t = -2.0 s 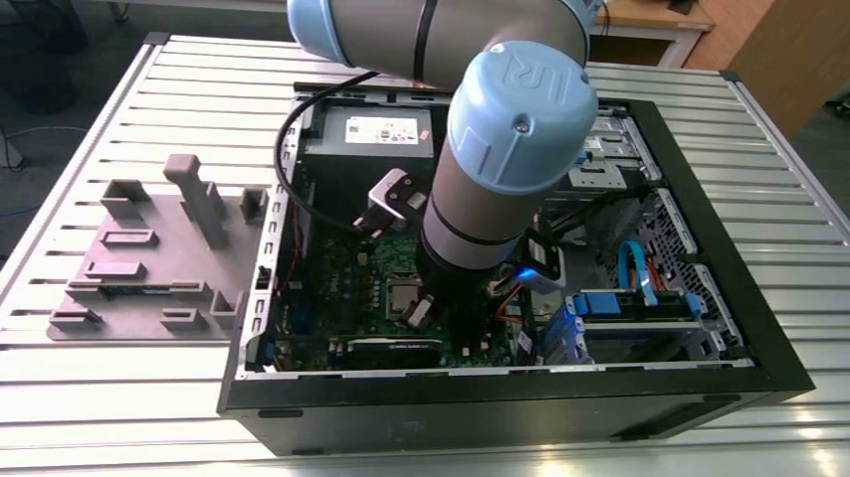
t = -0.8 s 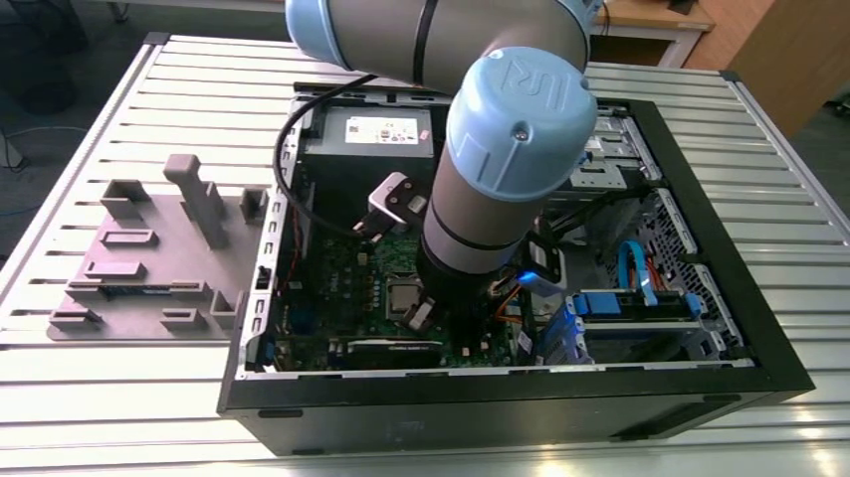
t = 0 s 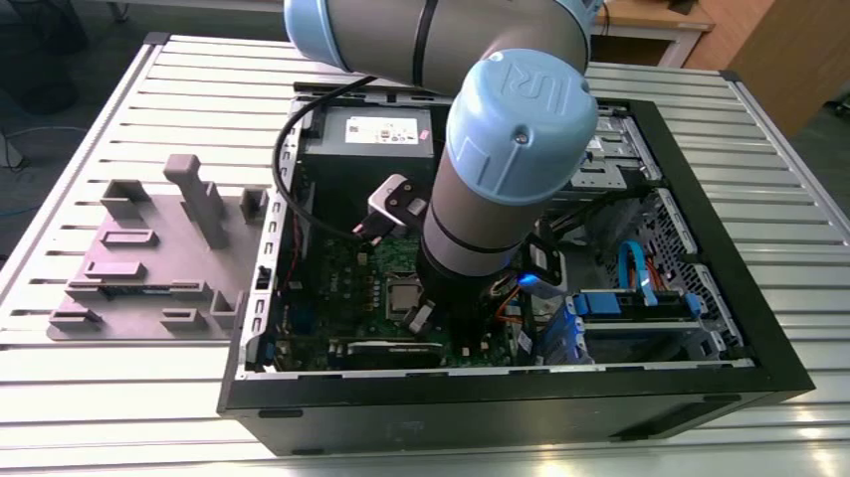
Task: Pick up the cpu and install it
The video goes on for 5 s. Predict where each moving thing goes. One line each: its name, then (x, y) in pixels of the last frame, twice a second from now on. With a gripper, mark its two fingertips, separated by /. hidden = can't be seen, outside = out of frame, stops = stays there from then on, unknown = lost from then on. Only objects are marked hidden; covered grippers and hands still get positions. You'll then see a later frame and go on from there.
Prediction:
gripper: (441, 320)/(441, 321) (442, 320)/(441, 321) (445, 320)/(444, 321) (445, 319)/(445, 320) (445, 318)/(445, 318) (445, 317)/(445, 318) (446, 313)/(446, 314) (446, 311)/(446, 311) (444, 306)/(444, 306) (439, 304)/(438, 305) (437, 303)/(437, 303)

